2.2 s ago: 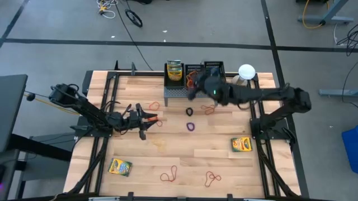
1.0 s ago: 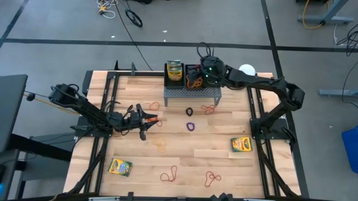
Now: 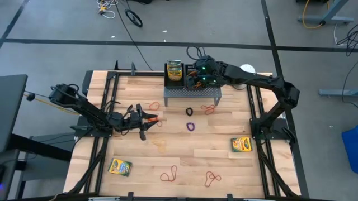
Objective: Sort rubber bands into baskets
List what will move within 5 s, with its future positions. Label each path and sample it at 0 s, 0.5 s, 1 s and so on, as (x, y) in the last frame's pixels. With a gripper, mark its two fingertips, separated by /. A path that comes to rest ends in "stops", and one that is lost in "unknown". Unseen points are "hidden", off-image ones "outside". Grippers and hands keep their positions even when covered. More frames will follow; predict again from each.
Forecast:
robot's left gripper: (158, 116)/(159, 121) (158, 116)/(159, 121) (158, 116)/(159, 120) (158, 116)/(159, 121) (158, 116)/(159, 121) (158, 116)/(159, 121) (158, 116)/(159, 121) (158, 116)/(159, 121) (158, 116)/(159, 120) (158, 116)/(159, 121) (159, 126)/(159, 126)
robot's right gripper: (186, 78)/(193, 74) (187, 75)/(196, 67) (188, 79)/(197, 69) (191, 77)/(197, 65) (188, 77)/(192, 64) (187, 78)/(196, 69) (193, 74)/(195, 73) (197, 71)/(200, 66) (194, 70)/(199, 59) (194, 80)/(196, 77) (191, 132)/(191, 132)

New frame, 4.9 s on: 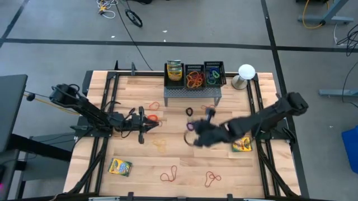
red rubber band: (212, 179) (212, 179) (212, 179) (212, 179) hidden hidden (188, 110) (193, 84) (194, 77) stops
robot's left gripper: (159, 123)/(159, 124) (161, 127)/(161, 128) (164, 129)/(164, 129) (164, 129)/(164, 129) (164, 127)/(164, 127) (164, 125)/(164, 126) (163, 120)/(163, 121) stops
robot's right gripper: (191, 121)/(191, 121) (204, 154)/(204, 154) (216, 179)/(216, 178) (215, 180)/(215, 173) (212, 173)/(212, 172) (193, 144)/(193, 144) (186, 114)/(186, 114) (194, 75)/(194, 75) (195, 69)/(196, 68) (192, 73)/(198, 68) (195, 74)/(198, 72)

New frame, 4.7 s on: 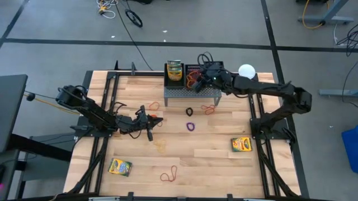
robot's left gripper: (163, 119)/(163, 119) (163, 119)/(163, 119) (163, 119)/(163, 120) (164, 120)/(164, 121) (163, 120)/(164, 121) (163, 120)/(164, 121) (168, 113)/(168, 114) (173, 126)/(173, 126) (168, 145)/(168, 146) (148, 157)/(148, 161) (126, 164)/(125, 170)
robot's right gripper: (194, 75)/(198, 71) (195, 72)/(201, 70) (194, 71)/(202, 69) (194, 81)/(199, 70) (192, 77)/(200, 66) (188, 77)/(199, 66) (183, 82)/(193, 75) (188, 104)/(192, 96) (191, 139)/(191, 139) (187, 153)/(187, 152) (186, 153)/(187, 153)

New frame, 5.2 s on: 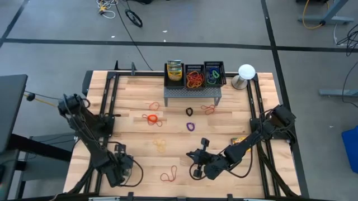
yellow and green crayon box: (120, 167) (120, 167) (124, 165) (156, 154) (167, 150) (168, 149) (167, 149) (165, 151) (169, 133) (171, 129) (172, 130)
robot's left gripper: (126, 162)/(125, 168) (126, 156)/(126, 162) (127, 160)/(127, 163) (162, 151)/(162, 151) (169, 145)/(166, 149) (158, 142)/(160, 148) (158, 142)/(160, 147) (160, 145)/(160, 145) (164, 131)/(164, 131) (166, 128)/(166, 128) (168, 130)/(168, 130)
robot's right gripper: (186, 154)/(187, 154) (187, 156)/(187, 156) (187, 156)/(187, 156) (187, 152)/(187, 152) (185, 146)/(186, 145) (185, 146)/(186, 145) (186, 147)/(186, 146) (186, 147)/(186, 146) (186, 141)/(186, 141) (182, 133)/(183, 130) (175, 130)/(179, 122)

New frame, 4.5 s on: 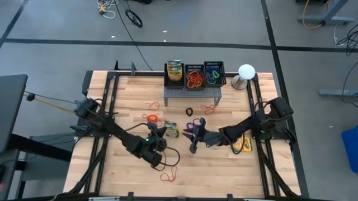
yellow and green crayon box: (171, 129) (172, 130) (173, 131) (173, 132) (173, 130) (175, 114) (177, 86) (176, 78) stops
robot's left gripper: (166, 128)/(166, 128) (168, 130)/(168, 130) (168, 130)/(168, 130) (168, 131)/(169, 133) (150, 125)/(152, 131) (149, 128)/(150, 131) (157, 121)/(157, 122) (158, 114)/(158, 115) stops
robot's right gripper: (182, 133)/(183, 130) (175, 130)/(179, 122) (174, 132)/(176, 126) (174, 131)/(175, 128) (174, 132)/(175, 129) (180, 113)/(181, 110) (181, 82)/(182, 79) (179, 77)/(179, 74) (176, 78)/(176, 74) (177, 76)/(178, 68) (175, 73)/(179, 63)

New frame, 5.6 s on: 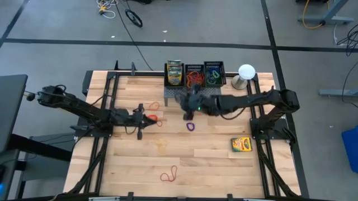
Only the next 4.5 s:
yellow rubber band: (160, 146) (160, 146) (160, 146) (161, 145) (175, 127) (190, 96) (195, 81) stops
robot's left gripper: (157, 122)/(157, 122) (158, 134)/(157, 136) (161, 147)/(160, 152) (162, 147)/(162, 147) (177, 130)/(177, 130) (189, 90)/(189, 90) (196, 78)/(196, 78) (196, 78)/(197, 80) (193, 81)/(195, 86) (171, 121)/(170, 121)
robot's right gripper: (180, 97)/(180, 96) (183, 133)/(183, 132) (188, 140)/(188, 140) (187, 140)/(187, 140) (191, 146)/(191, 146) stops

